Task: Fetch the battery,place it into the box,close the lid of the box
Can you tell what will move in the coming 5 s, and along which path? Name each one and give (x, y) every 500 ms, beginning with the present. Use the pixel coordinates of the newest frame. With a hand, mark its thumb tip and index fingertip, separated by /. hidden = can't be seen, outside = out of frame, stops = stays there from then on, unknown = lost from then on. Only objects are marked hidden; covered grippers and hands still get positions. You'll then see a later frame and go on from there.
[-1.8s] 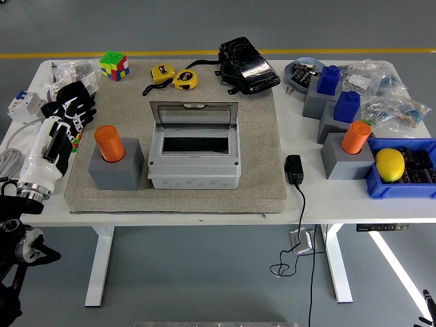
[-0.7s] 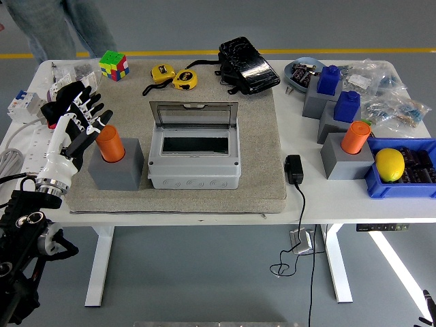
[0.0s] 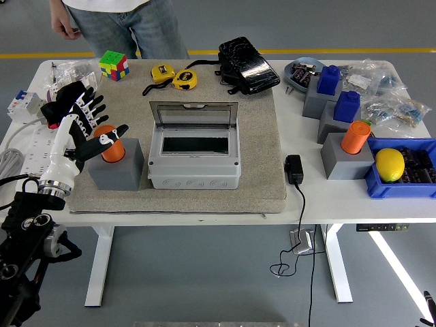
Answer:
orange cylindrical battery: (110, 144) (110, 144) (110, 144) (110, 144) (110, 144) (109, 144) (109, 146) (108, 149) (107, 150) (105, 151) (101, 150)
left robot hand: (127, 127)/(93, 89) (131, 131)/(97, 94) (137, 134)/(112, 102) (137, 135)/(113, 105) (138, 135)/(116, 108) (139, 136)/(119, 111) (138, 140)/(119, 116) (139, 144)/(120, 122) (139, 144)/(121, 128) (139, 143)/(119, 134) (136, 140)/(113, 136)
human hand on the left: (74, 37)/(70, 38) (107, 8)/(104, 10) (128, 14)/(132, 18) (126, 22)/(130, 25) (124, 27)/(128, 29) stops
human hand on the right: outside (190, 92)/(191, 109) (187, 102)/(191, 121) (187, 100)/(191, 120) stops

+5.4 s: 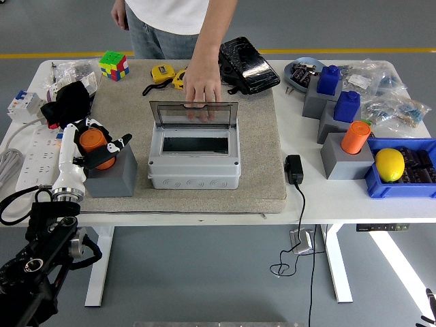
orange cylindrical battery: (97, 149) (80, 123) (100, 97) (156, 131) (178, 136) (204, 130) (216, 138) (215, 145) (213, 147) (212, 146) (209, 147)
left robot hand: (131, 136)/(108, 133) (116, 107)/(89, 99) (148, 100)/(119, 79) (187, 149)/(176, 119) (203, 155)/(197, 125) (230, 151)/(224, 117) (241, 158)/(237, 126) (239, 164)/(235, 133) (237, 167)/(233, 136) stops
right robot hand: (429, 290)/(422, 317) (429, 290)/(422, 316) (431, 287)/(424, 315) (434, 286)/(428, 313) stops

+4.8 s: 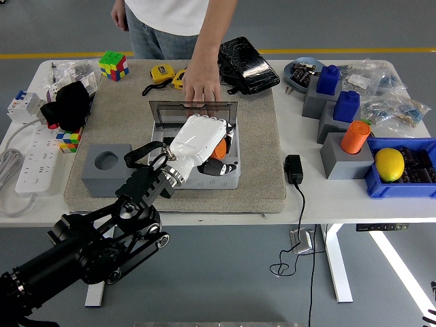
orange cylindrical battery: (211, 146) (206, 147) (201, 149) (200, 144) stops
tinted transparent box lid: (194, 114) (193, 114) (193, 111) (193, 114) (193, 114) (193, 114) (193, 115) (193, 117) (193, 119) (191, 127) (193, 139)
left robot hand: (236, 167)/(232, 135) (235, 166)/(228, 133) (243, 144)/(240, 104) (250, 120)/(237, 43) (254, 97)/(230, 40) (235, 111)/(212, 75) (215, 120)/(193, 98) (209, 118)/(186, 105) (212, 118)/(189, 106) (205, 129)/(181, 121) (208, 130)/(184, 125)

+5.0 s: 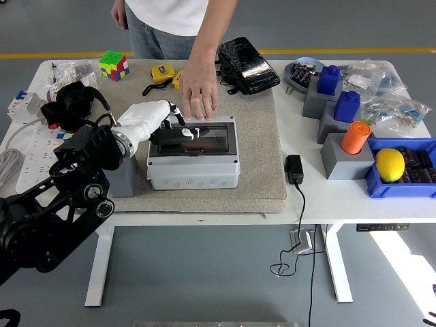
left robot hand: (208, 130)/(184, 125) (186, 75)/(165, 42) (102, 52)/(65, 6) (48, 48)/(32, 18) (40, 48)/(37, 31) (50, 57)/(61, 53) (47, 56)/(59, 52) (45, 55)/(57, 51) (41, 53)/(53, 49) (39, 52)/(51, 48) (36, 51)/(48, 46)
right robot hand: (435, 285)/(429, 313) (433, 285)/(426, 313) (432, 284)/(426, 311) (429, 285)/(423, 314) (424, 285)/(417, 313) stops
human hand on the left: (123, 27)/(126, 29) (101, 10)/(103, 13) (65, 37)/(71, 39) outside outside outside outside outside outside outside outside

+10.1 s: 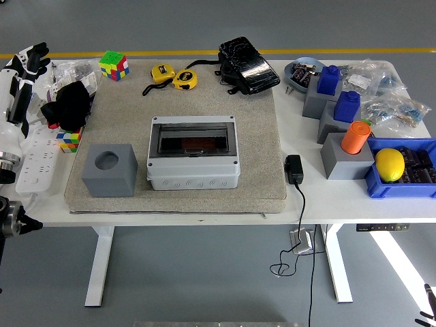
left robot hand: (36, 52)/(46, 44) (37, 53)/(47, 44) (37, 52)/(47, 44) (37, 51)/(47, 43) (36, 52)/(48, 44) (39, 53)/(52, 46) (41, 55)/(53, 49) (41, 55)/(53, 49) (39, 53)/(51, 47) stops

